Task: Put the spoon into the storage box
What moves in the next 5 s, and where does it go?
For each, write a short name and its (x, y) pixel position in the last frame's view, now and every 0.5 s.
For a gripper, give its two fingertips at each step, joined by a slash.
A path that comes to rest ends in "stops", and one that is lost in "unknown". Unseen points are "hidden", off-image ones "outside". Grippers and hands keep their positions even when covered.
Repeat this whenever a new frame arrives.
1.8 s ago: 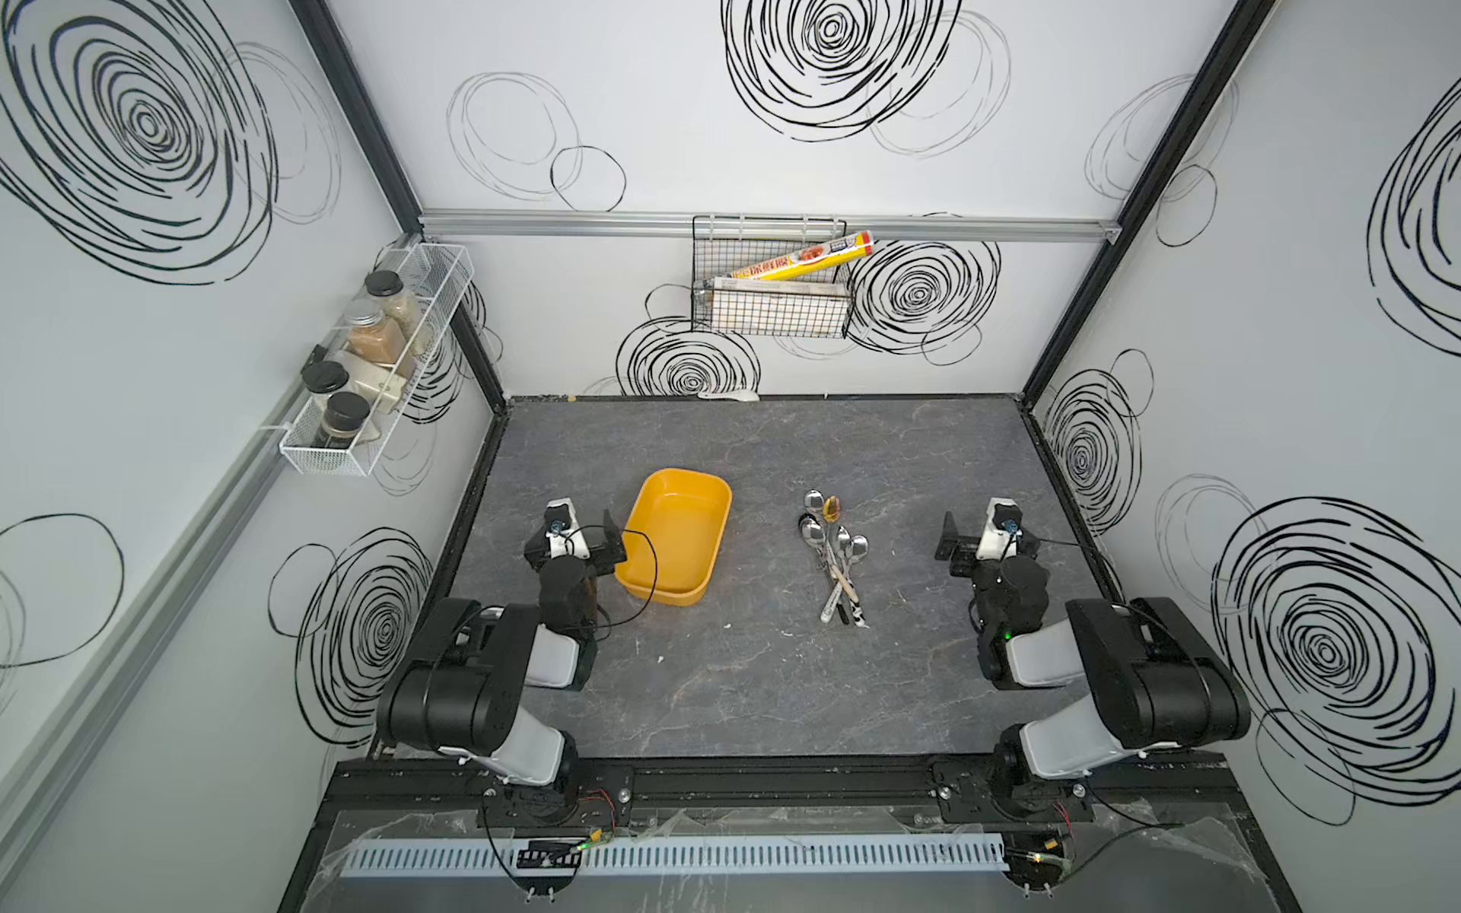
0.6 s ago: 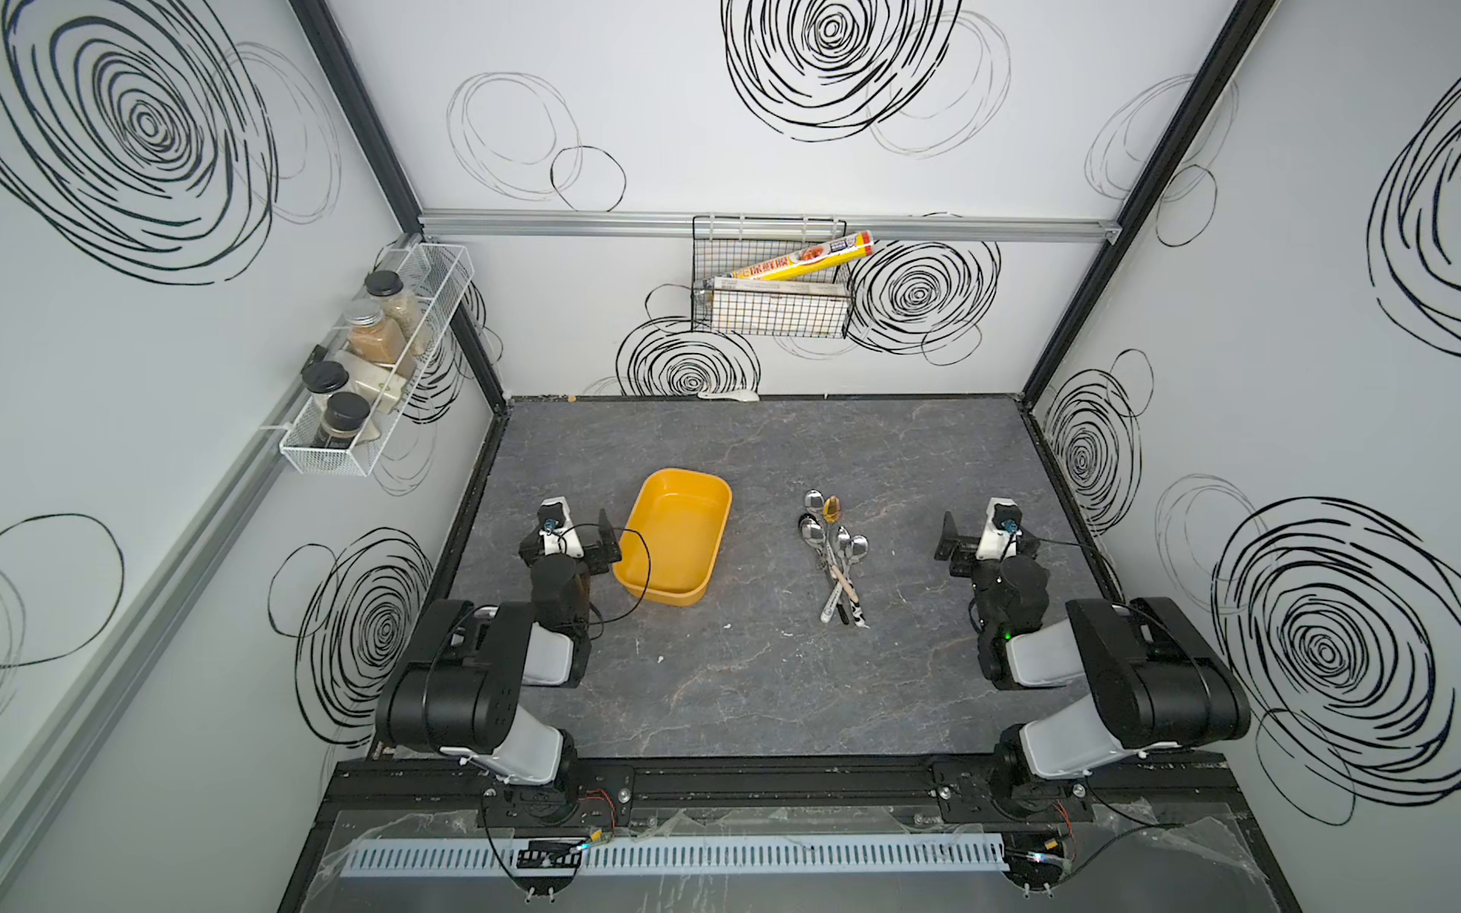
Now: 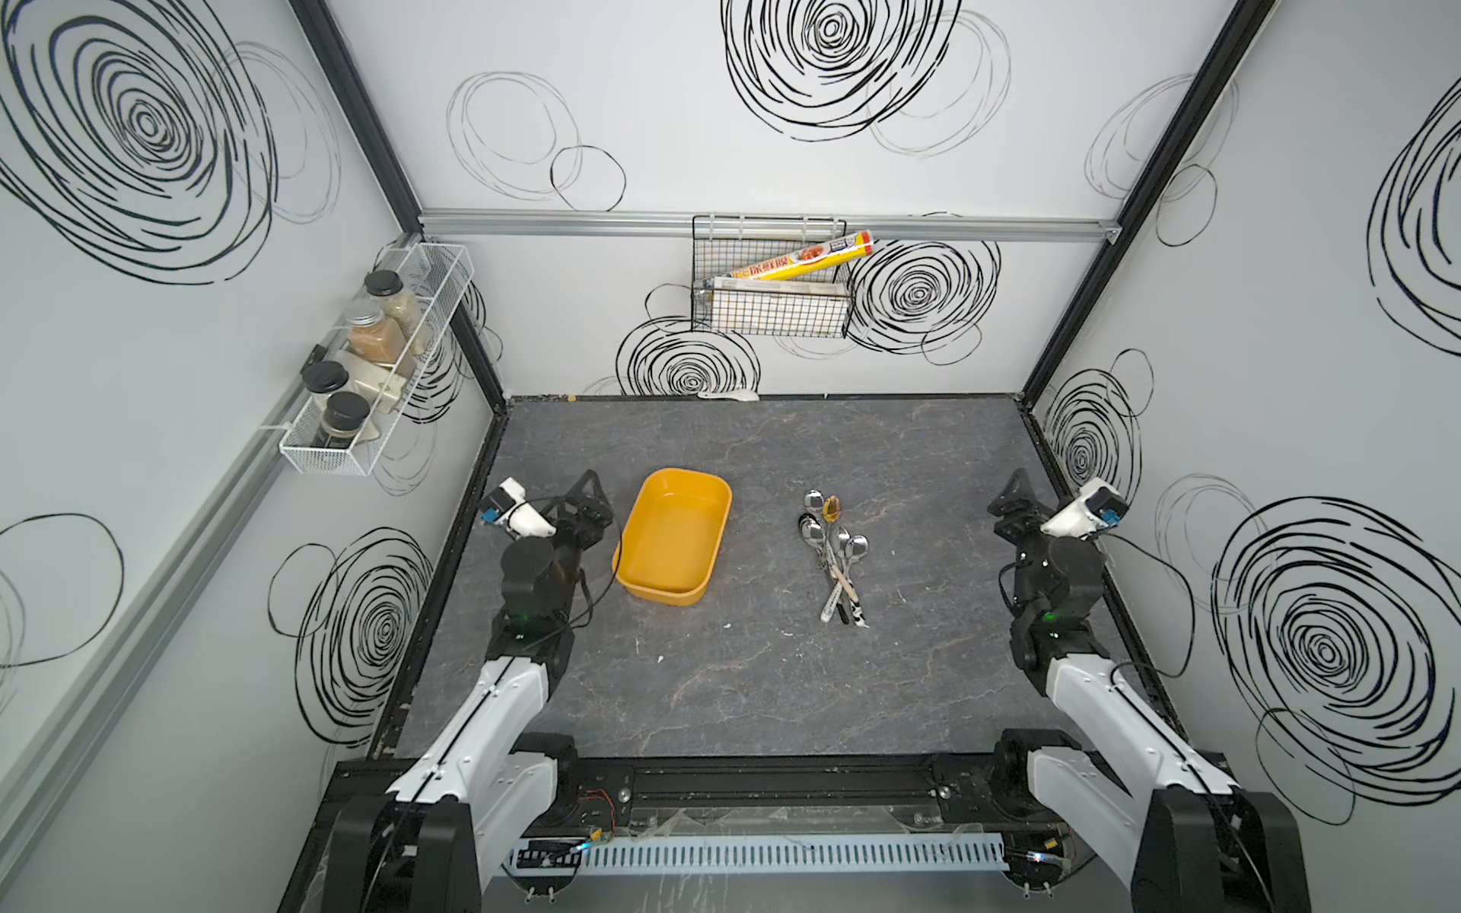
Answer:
robot's left gripper: (563, 498)/(595, 473) (632, 531)/(672, 519) (607, 551)/(650, 543) (607, 553)/(651, 546) (607, 553)/(651, 546) (607, 553)/(650, 545) (607, 553)/(650, 546) (607, 554)/(651, 546) (608, 555)/(651, 547) (630, 562)/(669, 551) (667, 555)/(697, 544)
robot's right gripper: (1016, 470)/(1059, 497) (842, 491)/(877, 490) (834, 554)/(852, 551) (833, 554)/(852, 550) (830, 558)/(849, 552) (837, 566)/(854, 560) (840, 567)/(848, 564) (839, 567)/(843, 566) (835, 554)/(840, 552) stops

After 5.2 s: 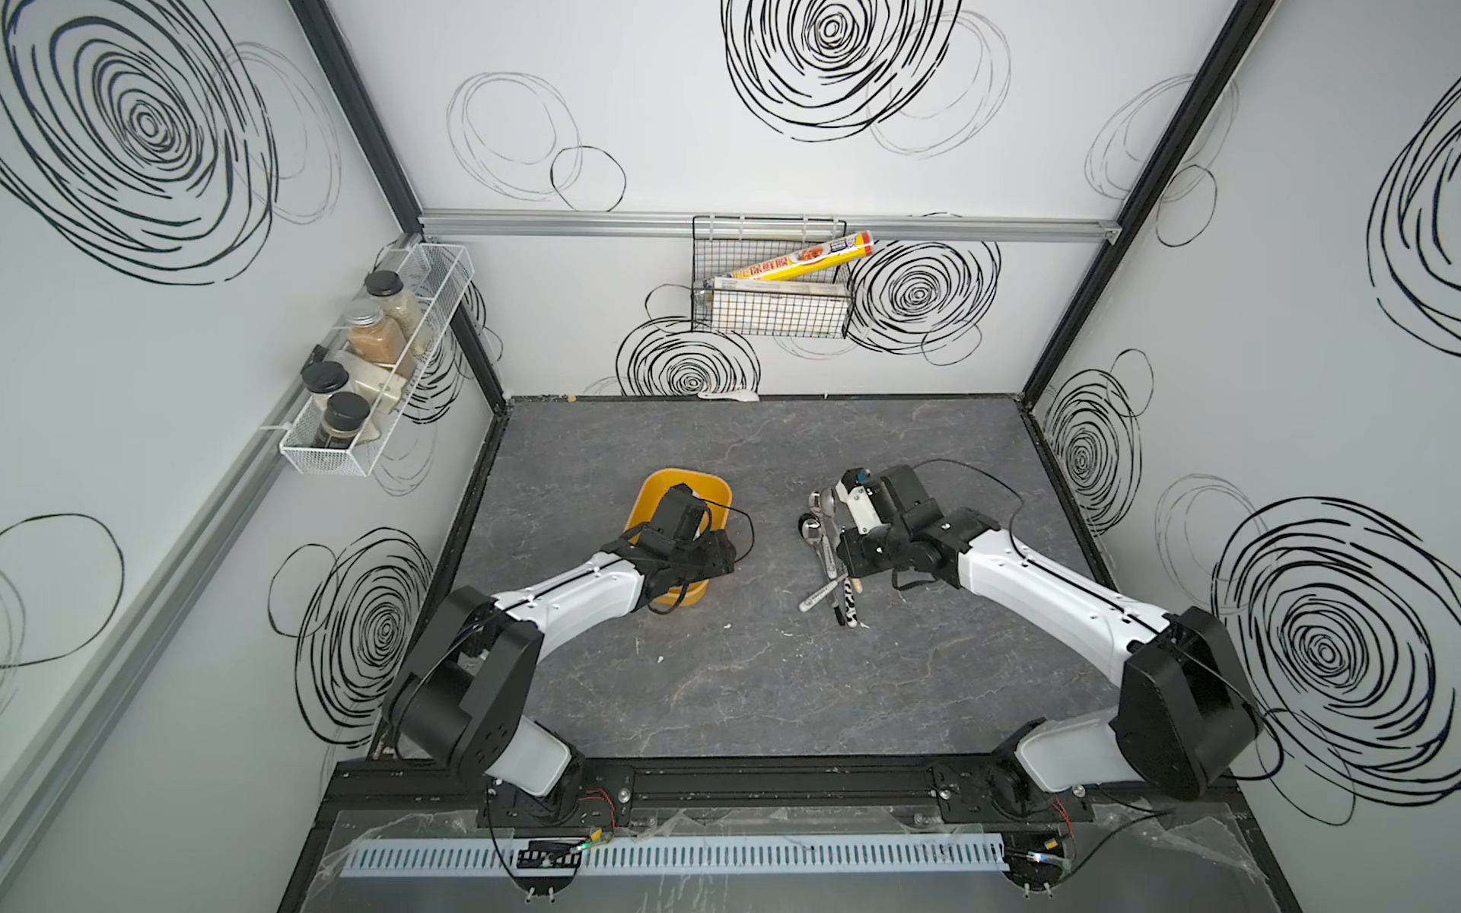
yellow storage box: (676, 536) (694, 545) stops
spoon with beige handle: (847, 543) (847, 543) (810, 549) (738, 542) (688, 530) (680, 546) stops
robot's left gripper: (704, 560)/(735, 552) (748, 567)/(779, 563) (700, 526)/(734, 519) (604, 546)/(643, 536) (596, 554)/(636, 543) (596, 556)/(636, 545) (600, 557)/(640, 547) (633, 560)/(672, 557) (805, 570)/(838, 591) (808, 571)/(835, 592) (806, 596)/(827, 617)
robot's right gripper: (837, 554)/(843, 552) (842, 555)/(847, 554) (810, 560)/(814, 559) (714, 541)/(718, 541) (680, 543)/(685, 543) (675, 553)/(679, 553) (673, 549)/(685, 550) (749, 493)/(763, 492) (935, 569)/(946, 573) stops

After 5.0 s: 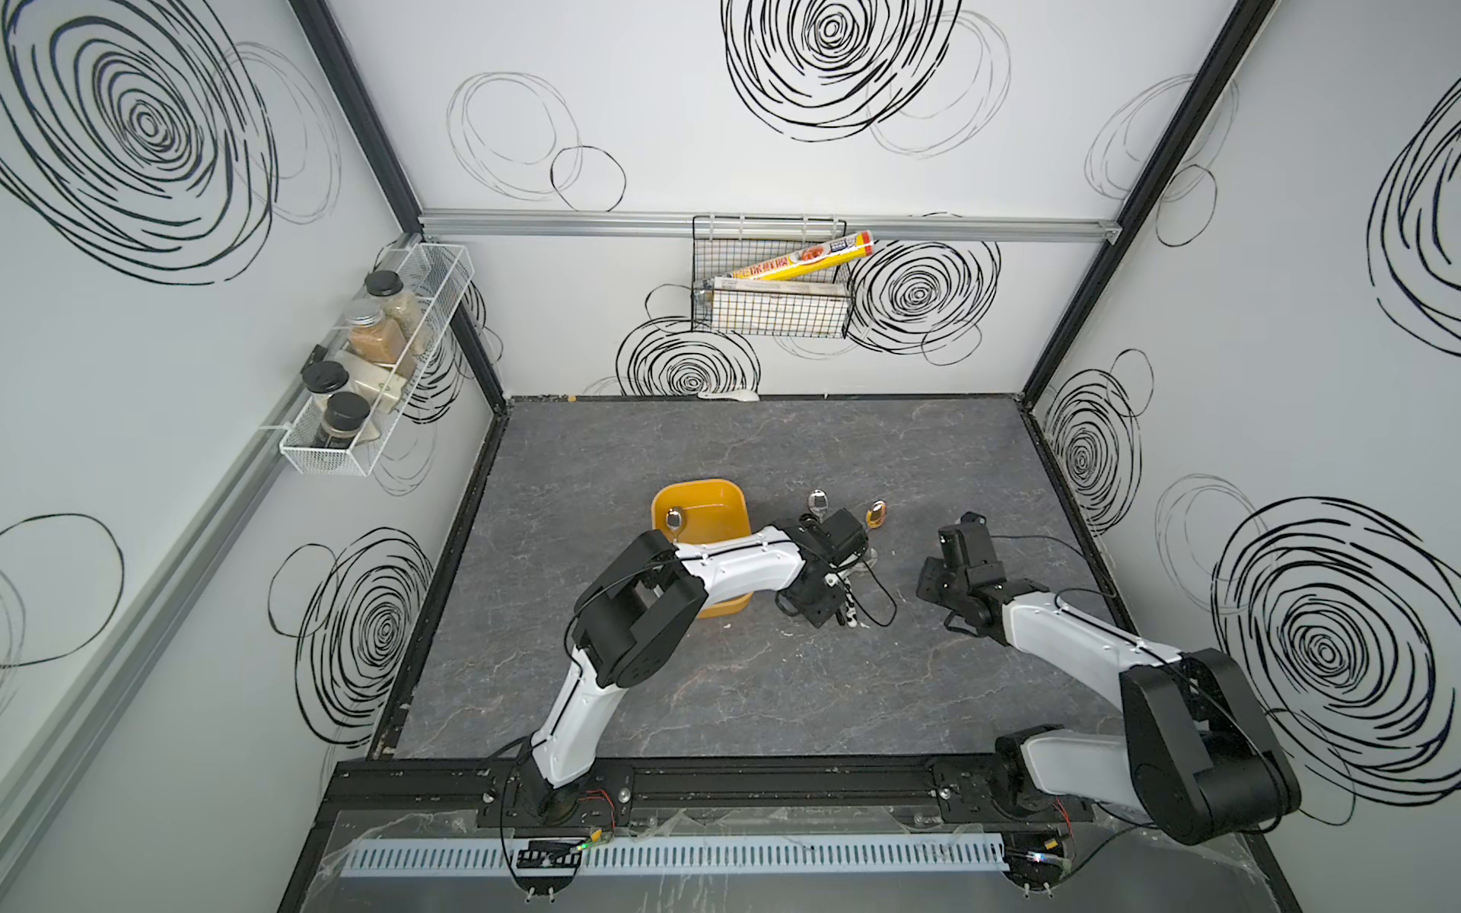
spoon with white handle: (836, 580) (838, 577) (846, 569) (820, 530) (692, 486) hidden hidden hidden (703, 541) stops
robot's left gripper: (806, 596)/(827, 617) (816, 594)/(826, 604) (826, 596)/(834, 604) (816, 547)/(827, 553) (695, 539)/(705, 538) (698, 564)/(708, 562) (695, 569)/(706, 568) (692, 565)/(712, 563) (680, 514)/(711, 509) (626, 560)/(671, 555) (629, 564)/(673, 560)
robot's right gripper: (931, 577)/(941, 580) (928, 577)/(938, 580) (926, 577)/(935, 580) (925, 576)/(934, 580) (923, 574)/(932, 577) (919, 576)/(929, 579) (916, 578)/(926, 581) (914, 577)/(927, 582) (898, 573)/(911, 577) (841, 594)/(855, 594) (849, 597)/(861, 596)

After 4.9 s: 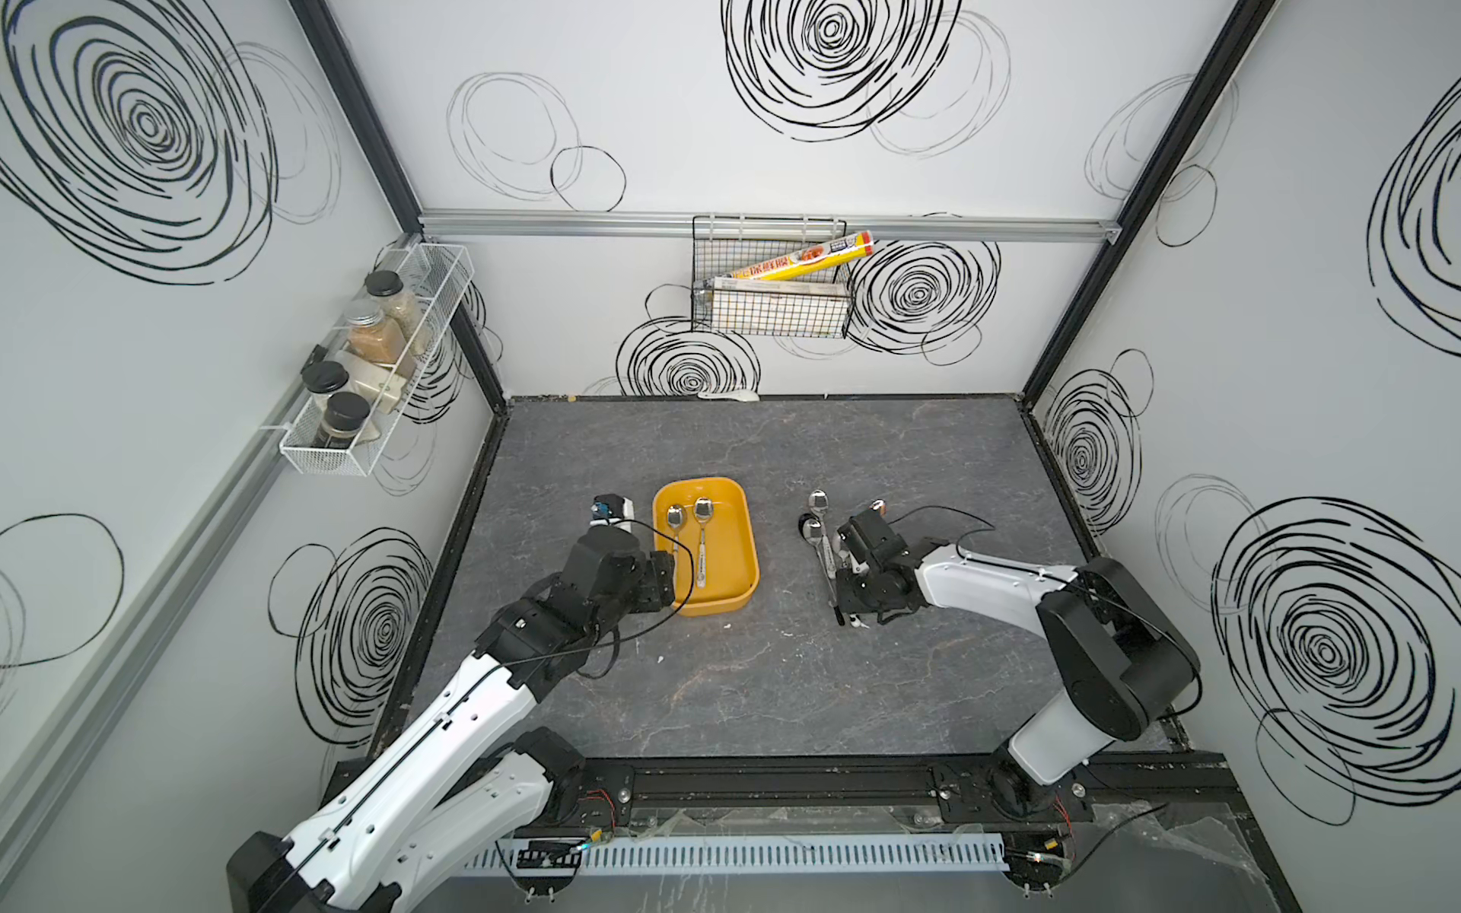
spoon with black-and-white patterned handle: (847, 577) (849, 577) (840, 568) (775, 529) (732, 519) (723, 533) stops
robot's left gripper: (627, 564)/(672, 560) (630, 564)/(674, 560) (630, 564)/(674, 561) (629, 564)/(673, 561) (622, 560)/(666, 556) (621, 560)/(664, 555) (620, 560)/(663, 555) (620, 560)/(663, 555) (648, 566)/(689, 565) (790, 543)/(829, 552) (822, 535)/(853, 542)
robot's right gripper: (844, 599)/(856, 598) (850, 595)/(858, 594) (839, 587)/(846, 587) (793, 545)/(799, 546) (712, 535)/(718, 535) (721, 550)/(728, 550) (722, 554)/(729, 554) (717, 549)/(731, 548) (818, 502)/(835, 503) (927, 591)/(943, 594) (926, 590)/(941, 593)

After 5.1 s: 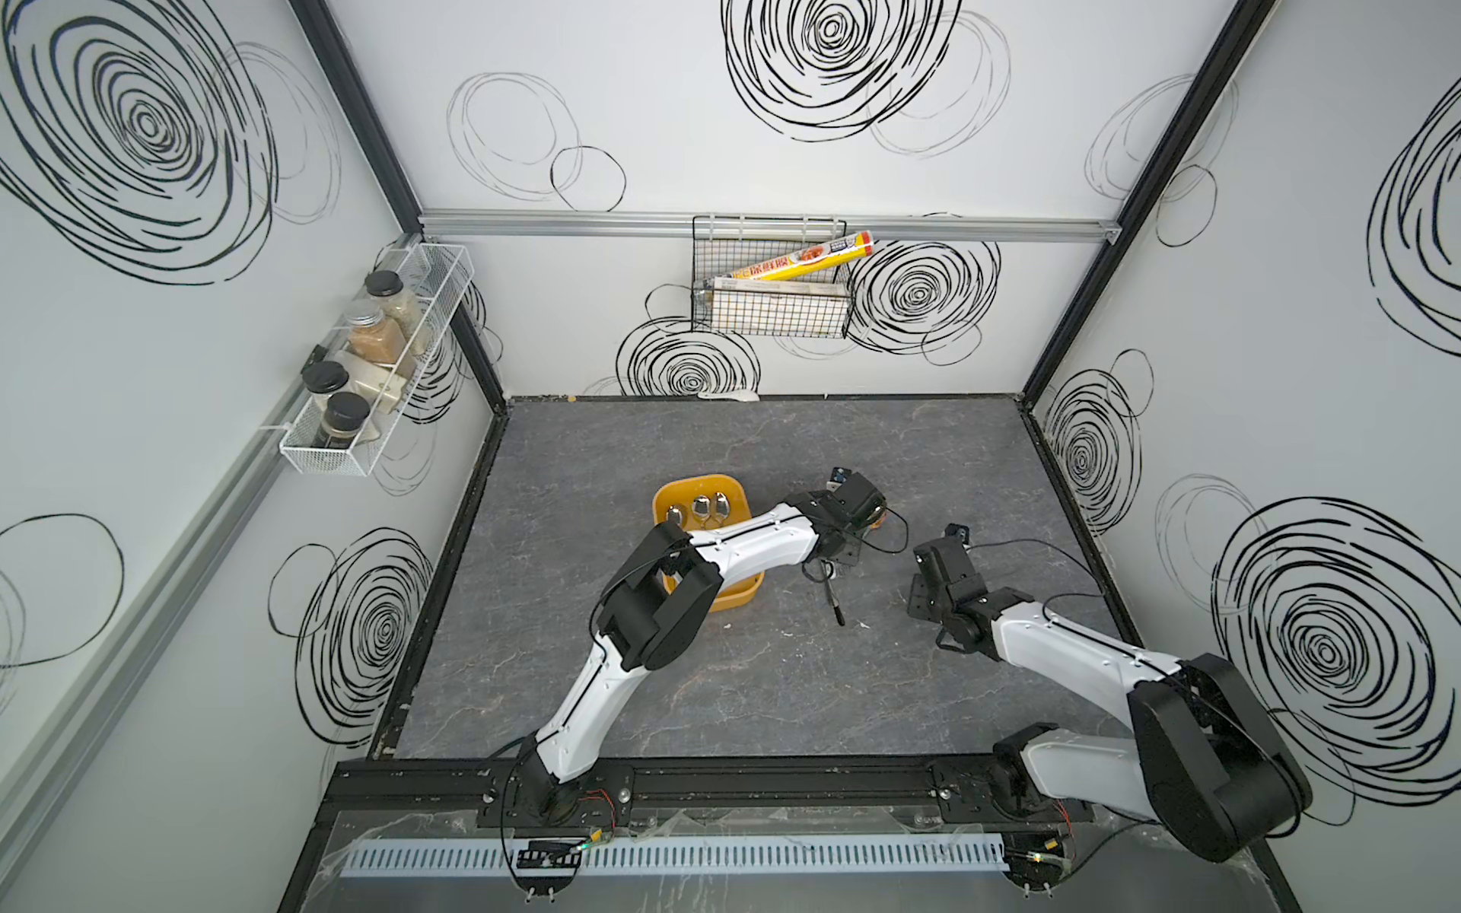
small silver spoon: (822, 534) (822, 534) (822, 534) (821, 534) (815, 534) (816, 526) (783, 511) (710, 523) (713, 535) stops
large spoon with black handle: (824, 568) (824, 568) (823, 569) (812, 570) (778, 568) stops
robot's left gripper: (820, 538)/(851, 545) (825, 549)/(851, 557) (823, 550)/(846, 556) (816, 545)/(833, 549) (819, 545)/(827, 547) (820, 545)/(828, 547) (802, 489)/(811, 490) (708, 535)/(717, 535) (708, 551)/(716, 550) stops

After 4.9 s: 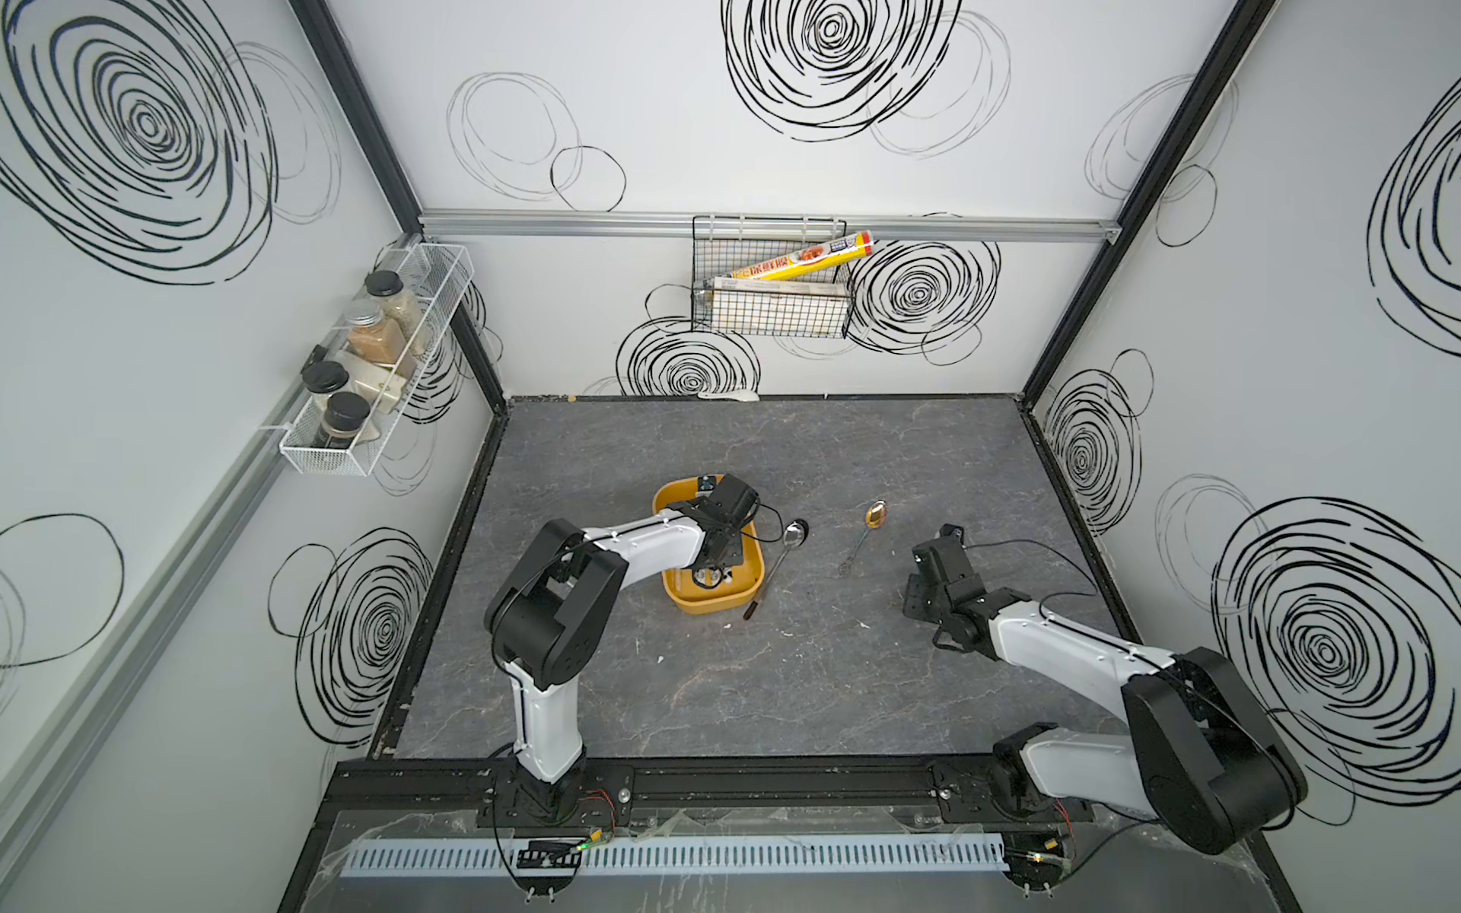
gold spoon with dark handle: (863, 539) (863, 539) (863, 539) (863, 539) (863, 539) (873, 541) (874, 541) (874, 536) (835, 521) (725, 507) (696, 523)
robot's left gripper: (707, 551)/(721, 550) (700, 509)/(732, 505) (639, 559)/(675, 555) (643, 566)/(679, 564) (646, 569)/(682, 567) (647, 570)/(682, 569) (647, 570)/(683, 569) (647, 570)/(683, 569) (646, 570)/(681, 568) (623, 557)/(659, 552) (618, 556)/(654, 550)
robot's right gripper: (919, 591)/(931, 594) (917, 591)/(932, 594) (881, 562)/(897, 566) (848, 539)/(864, 542) (855, 534)/(870, 537) (874, 538)/(884, 540) (875, 538)/(876, 538) (875, 536)/(876, 536) (844, 505)/(845, 506) (719, 495)/(721, 495) (695, 528)/(697, 528)

